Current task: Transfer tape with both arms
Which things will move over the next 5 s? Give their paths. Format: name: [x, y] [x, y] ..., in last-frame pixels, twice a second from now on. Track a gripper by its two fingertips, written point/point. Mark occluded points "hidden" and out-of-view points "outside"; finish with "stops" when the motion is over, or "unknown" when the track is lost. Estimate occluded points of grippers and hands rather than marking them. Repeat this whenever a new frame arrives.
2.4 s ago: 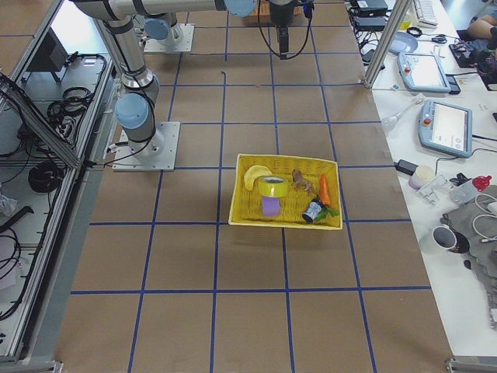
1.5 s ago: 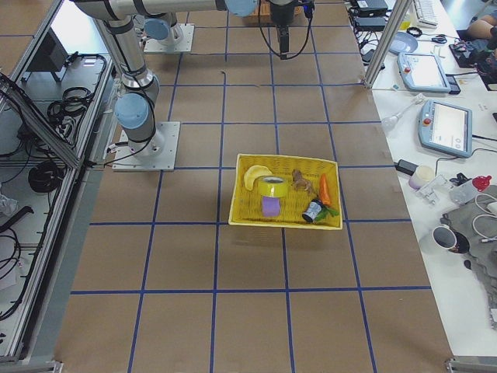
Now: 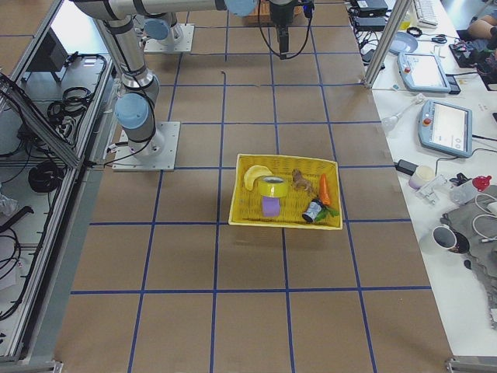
yellow tape roll: [273, 186] [273, 186] [273, 186] [273, 186] [273, 186] [273, 186] [274, 185] [275, 181] [276, 178] [292, 141] [303, 104]
robot's right gripper: [281, 43]/[283, 58] [281, 43]/[283, 59] [281, 43]/[284, 59] [283, 48]/[285, 64] [290, 95]/[298, 113] [292, 157]/[301, 175] [279, 179]/[286, 194] [277, 189]/[280, 195] [284, 184]/[286, 189] [300, 150]/[302, 154] [306, 107]/[307, 112]

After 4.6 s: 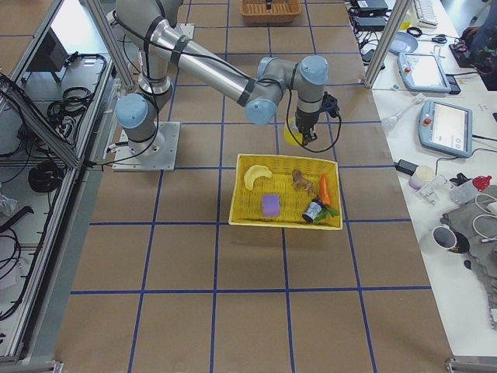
yellow tape roll: [295, 133] [305, 97] [312, 78] [310, 80] stops
robot's left gripper: [267, 0]/[269, 10] outside/[275, 2] outside outside outside/[274, 2] outside/[277, 6] [286, 7]/[288, 17] [303, 20]/[305, 31] [316, 43]/[319, 53] [313, 64]/[316, 74] [306, 72]/[307, 80]
robot's right gripper: [303, 140]/[305, 144] [307, 102]/[308, 107] [311, 82]/[311, 87] [312, 81]/[311, 86] [313, 71]/[313, 85] [306, 47]/[305, 63] [277, 32]/[275, 47] [270, 32]/[269, 48] [279, 33]/[279, 49] stops

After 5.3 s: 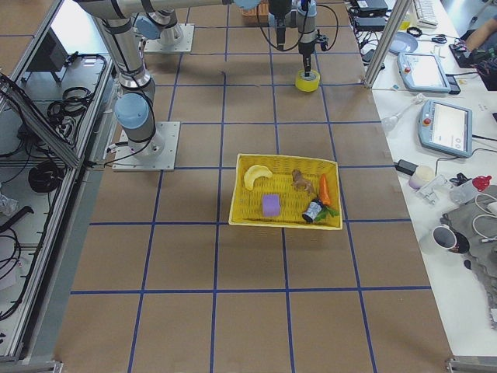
robot's left gripper: [307, 73]/[307, 75] [313, 40]/[313, 42] outside/[303, 1] outside [282, 4]/[282, 6] outside/[288, 1] outside outside outside outside outside

